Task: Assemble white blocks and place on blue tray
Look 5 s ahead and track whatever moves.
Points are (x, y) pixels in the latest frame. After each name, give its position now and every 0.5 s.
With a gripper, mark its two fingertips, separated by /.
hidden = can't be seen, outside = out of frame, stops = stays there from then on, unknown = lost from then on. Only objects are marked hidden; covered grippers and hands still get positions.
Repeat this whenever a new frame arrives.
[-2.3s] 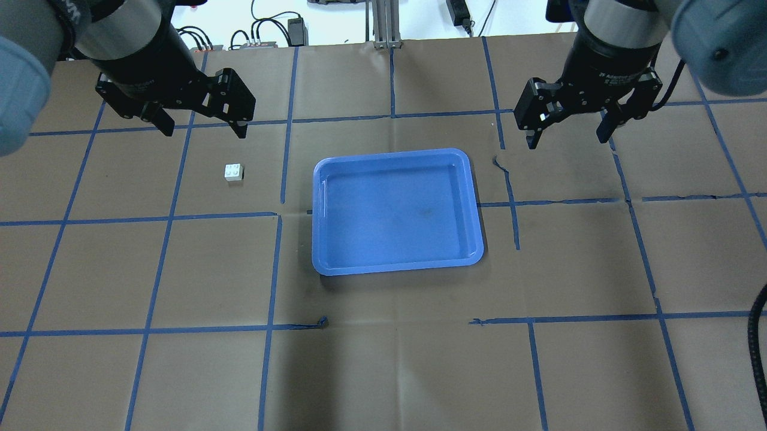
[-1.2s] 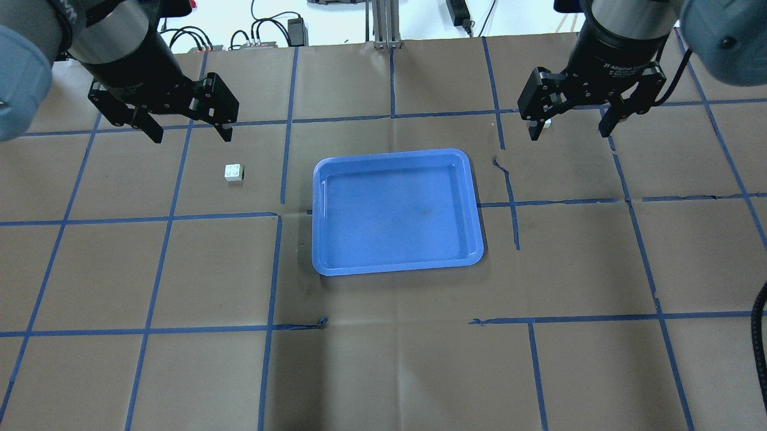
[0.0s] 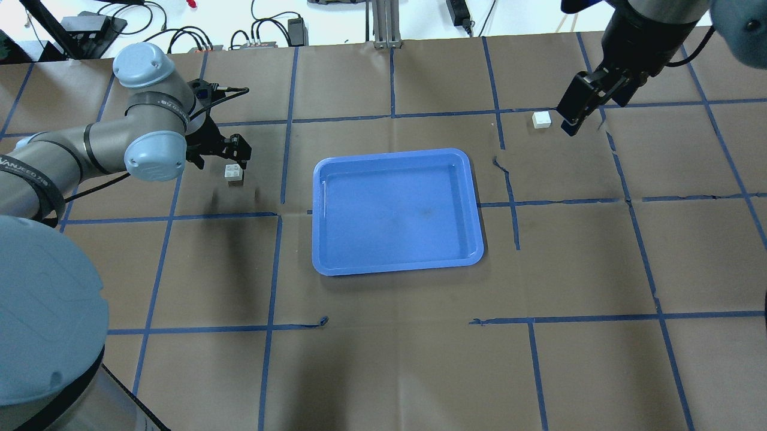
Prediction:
small white block: (234, 172) (234, 172) (232, 171) (240, 166) hidden hidden (383, 217) stops
small white block: (542, 120) (542, 120) (542, 120) (542, 120) (542, 120) (542, 120) (542, 120) (542, 120) (545, 111) (550, 99) (553, 92)
robot's left gripper: (204, 165)/(243, 164) (211, 172)/(247, 172) (219, 174)/(243, 175) (225, 168)/(239, 170) (286, 171)/(299, 176) (352, 188)/(359, 201) (377, 206)/(379, 220) (380, 214)/(382, 228) (378, 197)/(382, 233) (353, 172)/(360, 215) (291, 157)/(311, 203)
robot's right gripper: (569, 130)/(615, 103) (598, 114)/(613, 75) (610, 74)/(602, 35) (590, 76)/(578, 41) (574, 98)/(564, 65) (560, 119)/(552, 86) (552, 131)/(543, 99) (549, 135)/(541, 105) (544, 128)/(540, 116) (549, 114)/(546, 101) (553, 103)/(550, 88)

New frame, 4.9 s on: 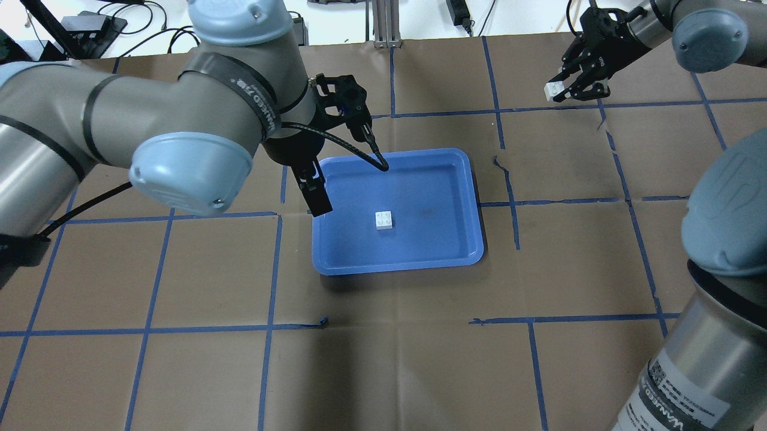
small white block: (554, 91) (520, 119) (469, 161) (432, 189) (411, 208) (405, 213) (403, 215) (400, 218) stops
robot's left gripper: (306, 162)/(323, 208) (244, 150)/(281, 189) (197, 149)/(257, 167) (184, 149)/(248, 158) (178, 147)/(242, 155) (158, 148)/(226, 152) (140, 148)/(207, 144) stops
robot's right gripper: (555, 101)/(551, 87) (532, 126)/(528, 111) (469, 170)/(468, 154) (418, 206)/(419, 190) (407, 218)/(408, 202) (405, 222)/(405, 206) (401, 227)/(401, 211) stops

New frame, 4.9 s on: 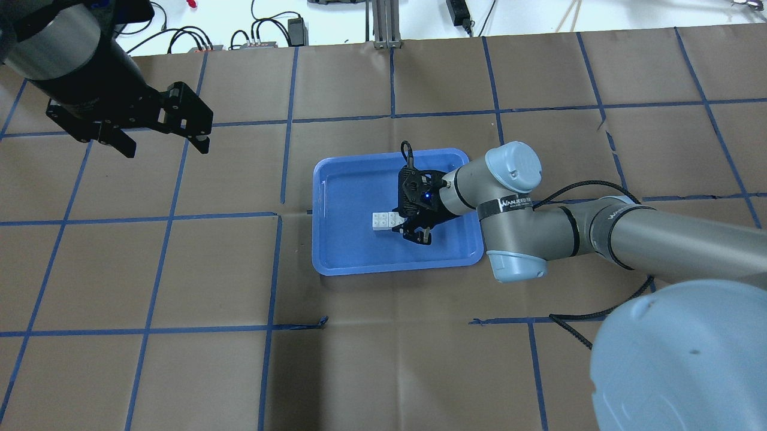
robot's left gripper: (138, 152)/(205, 148) (138, 152)/(204, 147) (137, 152)/(204, 148) (137, 152)/(204, 147) (137, 152)/(204, 147) (137, 152)/(204, 147) (137, 152)/(204, 147) (140, 151)/(206, 146) (141, 147)/(207, 142) (144, 149)/(209, 145) (157, 168)/(218, 163)
robot's right gripper: (396, 229)/(396, 213) (396, 230)/(396, 214) (396, 230)/(397, 215) (396, 232)/(397, 213) (396, 232)/(397, 211) (398, 225)/(401, 187) (411, 198)/(417, 159) (451, 159)/(469, 124) (481, 145)/(514, 119) (526, 126)/(575, 113) (557, 109)/(617, 104)

